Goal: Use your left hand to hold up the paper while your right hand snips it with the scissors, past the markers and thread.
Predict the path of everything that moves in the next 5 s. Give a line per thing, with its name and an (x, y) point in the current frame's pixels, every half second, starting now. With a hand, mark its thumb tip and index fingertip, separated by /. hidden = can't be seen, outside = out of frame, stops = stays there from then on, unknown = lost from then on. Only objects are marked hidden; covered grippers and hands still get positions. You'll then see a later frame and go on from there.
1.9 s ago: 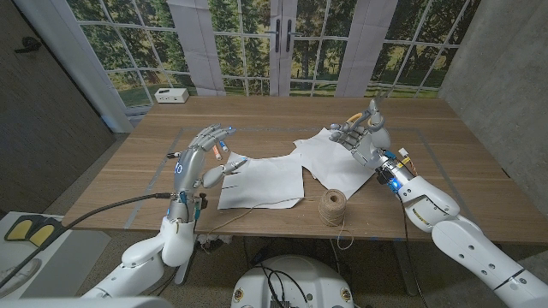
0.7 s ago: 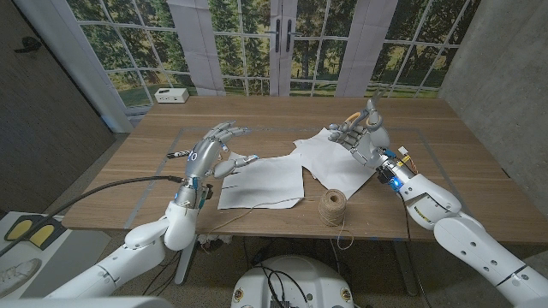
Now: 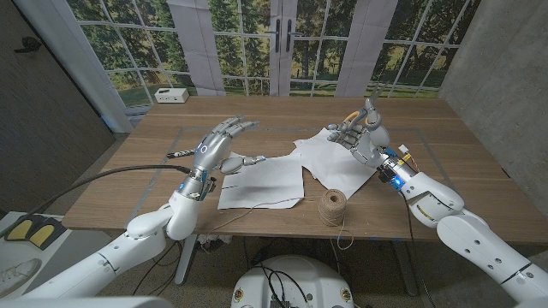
left hand: (265, 158)/(258, 123) (271, 160)/(265, 126) (277, 162)/(273, 127) (282, 165)/(284, 131) (286, 168)/(292, 135) (288, 170)/(298, 139) (291, 171)/(304, 142) (295, 172)/(308, 145) (297, 172)/(311, 147) (300, 173)/(313, 149) (301, 174)/(313, 151)

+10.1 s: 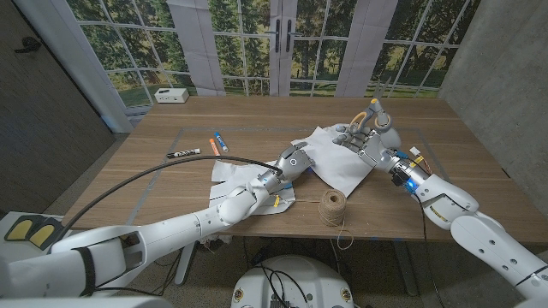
white paper with jagged edges: (334, 158) (329, 154) (323, 146) (318, 138) (314, 133) (312, 128) (308, 123) (306, 118) (309, 114) (312, 111) (311, 109)
gray and orange scissors: (372, 112) (372, 112) (372, 112) (372, 112) (372, 112) (370, 115) (367, 119) (364, 125) (361, 129) (355, 133) (348, 135)
left hand: (309, 168)/(314, 163) (308, 167)/(313, 162) (305, 161)/(310, 157) (302, 153)/(307, 150) (299, 149)/(304, 146) (295, 143)/(301, 140) (292, 136)/(297, 134) (292, 130)/(296, 128) (295, 126)/(300, 125) (298, 123)/(303, 121) (298, 121)/(303, 119)
right hand: (382, 118)/(336, 128) (382, 119)/(336, 129) (381, 119)/(335, 130) (381, 119)/(335, 130) (382, 120)/(335, 130) (380, 122)/(334, 133) (376, 126)/(333, 138) (372, 131)/(331, 145) (370, 135)/(330, 151) (366, 139)/(326, 156) (359, 140)/(319, 159)

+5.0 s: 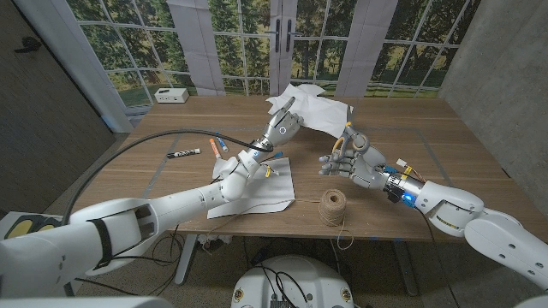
white paper with jagged edges: (311, 109) (312, 105) (313, 104) (314, 102) (316, 100) (315, 97) (314, 97) (314, 98) (312, 98) stops
gray and orange scissors: (348, 135) (342, 137) (337, 139) (332, 141) (327, 143) (326, 145) (327, 146) stops
left hand: (298, 121)/(303, 119) (299, 117)/(303, 115) (300, 115)/(305, 114) (302, 113)/(306, 112) (304, 111)/(308, 109) (303, 108)/(307, 107) (302, 108)/(306, 106) (300, 109)/(304, 107) stops
right hand: (359, 140)/(319, 159) (352, 143)/(314, 163) (346, 144)/(310, 166) (341, 146)/(305, 170) (337, 148)/(302, 172) (335, 150)/(301, 174) (335, 151)/(302, 175) (336, 151)/(304, 175) (336, 152)/(304, 177) stops

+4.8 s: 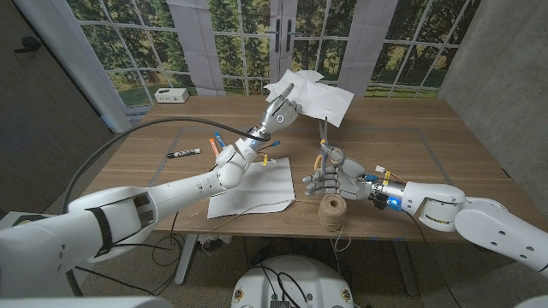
right hand: (335, 155)/(303, 180) (335, 155)/(302, 180) (334, 154)/(303, 179) (334, 153)/(303, 177) (334, 152)/(303, 176) (334, 151)/(303, 175) (330, 153)/(304, 175) (323, 154)/(305, 175) (317, 155)/(305, 174) (313, 156)/(306, 174) (311, 158)/(305, 176)

